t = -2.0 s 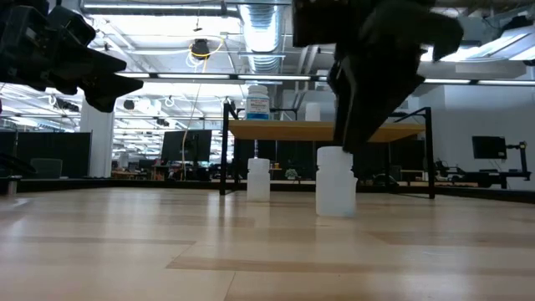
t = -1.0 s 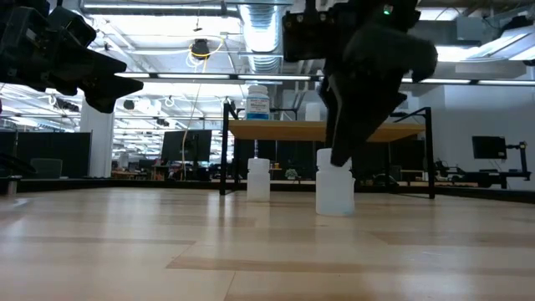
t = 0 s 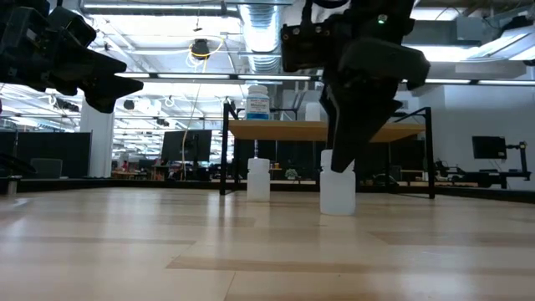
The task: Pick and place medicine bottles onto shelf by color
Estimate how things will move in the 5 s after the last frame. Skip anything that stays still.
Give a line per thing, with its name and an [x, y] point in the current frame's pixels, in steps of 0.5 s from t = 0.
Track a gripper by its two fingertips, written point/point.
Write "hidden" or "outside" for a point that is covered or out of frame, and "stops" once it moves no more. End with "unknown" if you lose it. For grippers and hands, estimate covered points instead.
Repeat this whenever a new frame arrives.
small white plastic bottle: [338, 182] [321, 131] [310, 77] [313, 100] [310, 103] [310, 107] stops
robot's right gripper: [336, 169]/[330, 164] [319, 121]/[318, 121] [308, 66]/[309, 68] [308, 91]/[313, 93] [309, 96]/[313, 99] [304, 95]/[309, 98] [306, 95]/[312, 99] [298, 70]/[304, 76] [275, 61]/[275, 69] [249, 107]/[253, 113] [249, 130]/[254, 133]

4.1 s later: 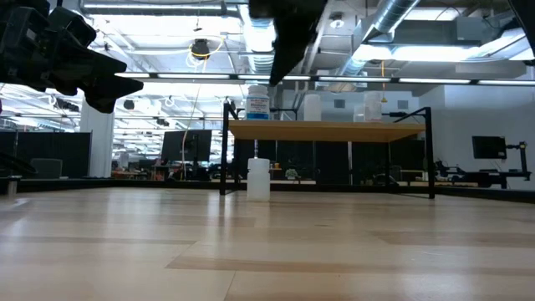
small white plastic bottle: [258, 180] [258, 180] [258, 180] [258, 180] [258, 180] [258, 180] [259, 179] [262, 150] [280, 54] [304, 44] [303, 76]
robot's right gripper: [273, 74]/[273, 82] [246, 112]/[250, 117] [250, 134]/[255, 137] [252, 143]/[258, 144] [247, 158]/[254, 156] [245, 172]/[252, 169] [250, 174]/[258, 171] [250, 153]/[254, 152] [274, 33]/[276, 39] [301, 40]/[306, 44] [292, 81]/[299, 83]

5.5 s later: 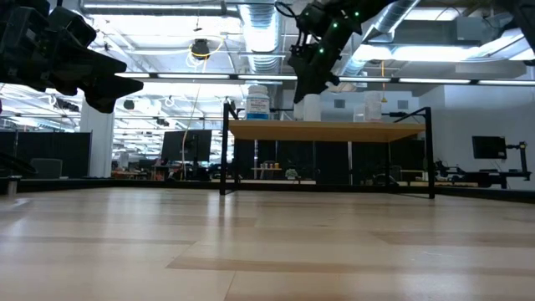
robot's right gripper: [293, 101]/[300, 103] [295, 109]/[301, 110] [296, 112]/[303, 113] [296, 112]/[304, 114] [294, 109]/[303, 111] [297, 74]/[306, 78] [349, 25]/[347, 35] outside [372, 69]/[374, 81] [363, 106]/[370, 111] [365, 104]/[373, 108]

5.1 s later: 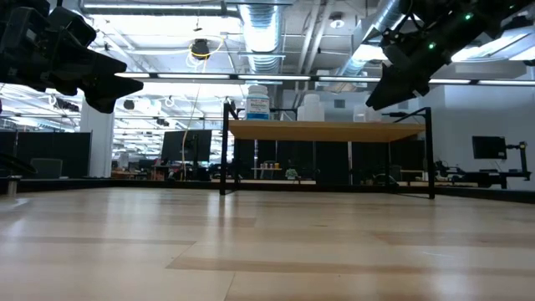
robot's right gripper: [365, 104]/[373, 108] [375, 52]/[374, 66] [415, 9]/[400, 33] [400, 36]/[390, 56] [421, 28]/[406, 49] [439, 33]/[420, 54] [423, 53]/[411, 70] [420, 71]/[409, 87] [422, 80]/[411, 94] stops

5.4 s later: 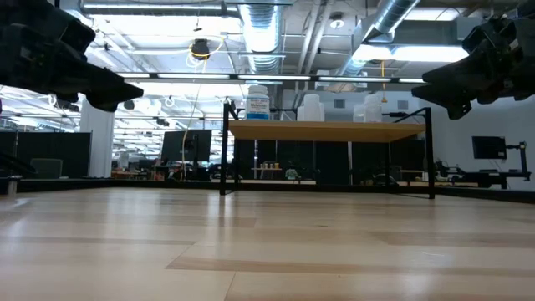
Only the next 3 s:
robot's left gripper: [141, 91]/[122, 82] [140, 96]/[122, 86] [140, 90]/[122, 79] [139, 70]/[121, 56] stops

